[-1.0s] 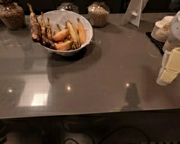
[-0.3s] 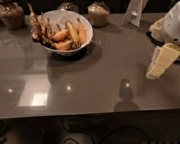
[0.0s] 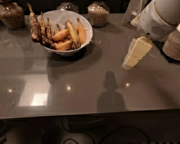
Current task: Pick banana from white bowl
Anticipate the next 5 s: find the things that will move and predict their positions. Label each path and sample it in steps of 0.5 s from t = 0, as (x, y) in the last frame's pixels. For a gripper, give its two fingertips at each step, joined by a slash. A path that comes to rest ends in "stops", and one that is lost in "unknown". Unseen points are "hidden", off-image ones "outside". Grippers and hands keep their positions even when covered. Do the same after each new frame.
robot gripper: (128, 66)/(125, 68) (106, 55)/(105, 55) (96, 47)/(94, 46) (90, 44)/(88, 43) (84, 42)/(82, 41) (76, 38)/(76, 37) (67, 33)/(67, 31) (67, 33)/(70, 31) (65, 35)/(72, 33) (69, 35)/(75, 33) (71, 33)/(75, 31)

